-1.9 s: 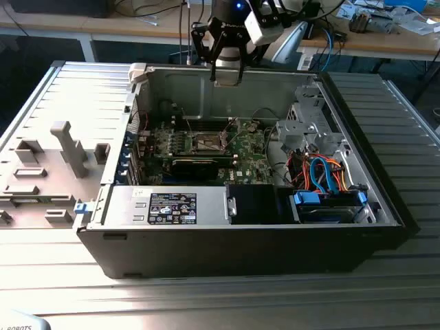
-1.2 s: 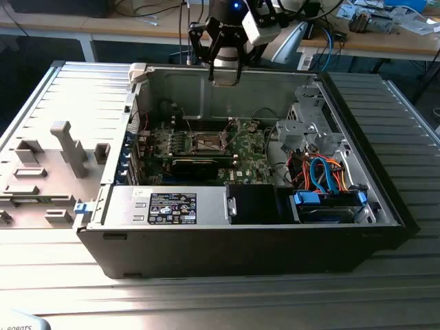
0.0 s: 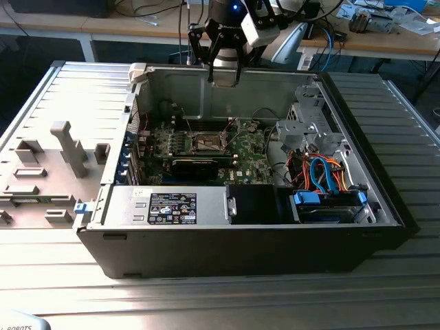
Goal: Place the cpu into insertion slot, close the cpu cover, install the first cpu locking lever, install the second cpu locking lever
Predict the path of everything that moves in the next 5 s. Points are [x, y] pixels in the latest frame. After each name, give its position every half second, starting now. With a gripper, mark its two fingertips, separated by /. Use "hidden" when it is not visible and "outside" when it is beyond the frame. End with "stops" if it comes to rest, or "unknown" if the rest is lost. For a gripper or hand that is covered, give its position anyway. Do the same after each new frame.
silver square cpu: [223, 79] [223, 80] [223, 80] [223, 84] [222, 87] [222, 88] [222, 88] [221, 89] stops
gripper: [235, 82]/[212, 81] [234, 83]/[212, 81] [234, 83]/[212, 82] [233, 88]/[212, 87] [233, 89]/[211, 88] [233, 90]/[211, 89] [232, 91]/[211, 90] [232, 91]/[211, 90] stops

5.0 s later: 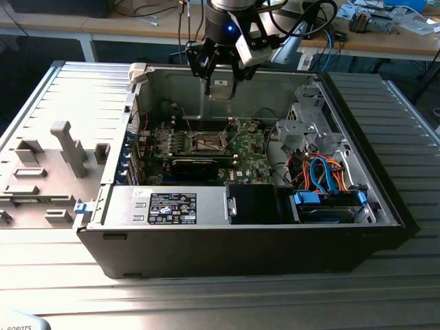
silver square cpu: [221, 92] [221, 93] [220, 94] [218, 99] [217, 102] [216, 102] stops
gripper: [231, 94]/[210, 93] [231, 95]/[210, 94] [231, 96]/[209, 95] [228, 103]/[207, 102] [228, 103]/[207, 102] [228, 104]/[207, 103] stops

